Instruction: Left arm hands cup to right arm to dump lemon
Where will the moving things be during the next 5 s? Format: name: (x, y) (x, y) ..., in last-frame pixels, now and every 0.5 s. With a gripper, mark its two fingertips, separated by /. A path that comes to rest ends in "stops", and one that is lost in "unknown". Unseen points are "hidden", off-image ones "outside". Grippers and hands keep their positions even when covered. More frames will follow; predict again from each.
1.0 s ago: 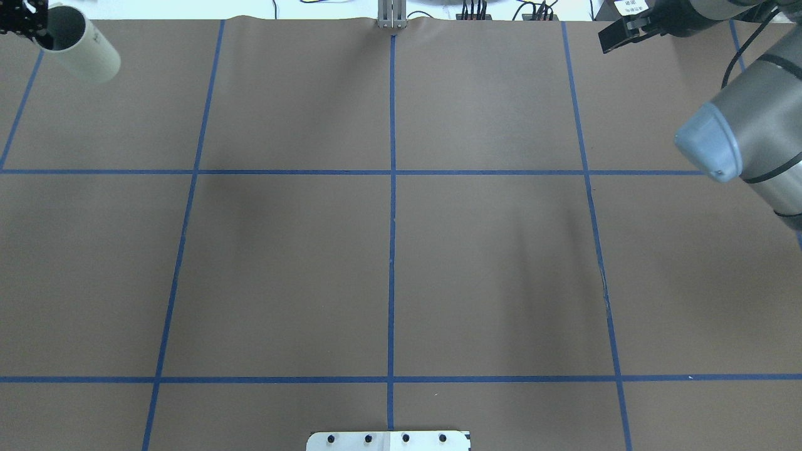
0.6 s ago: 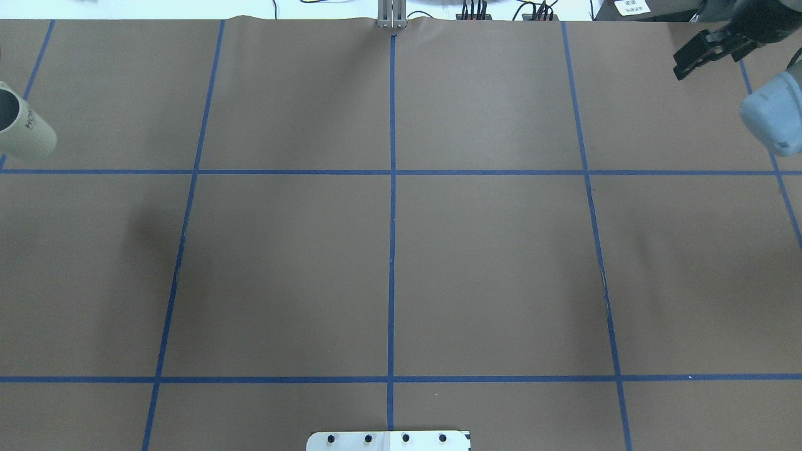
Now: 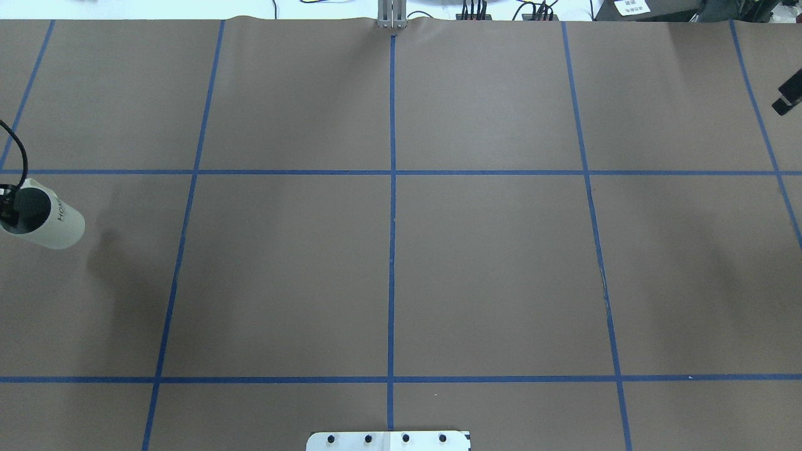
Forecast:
white mug: (43, 214) (48, 246) (50, 258) stops
robot's left gripper: (10, 215)/(13, 215) (21, 253)/(24, 253) (10, 258)/(46, 258) outside/(35, 246) outside outside outside outside outside outside outside
robot's right gripper: (775, 108)/outside outside outside outside outside outside outside outside outside outside outside

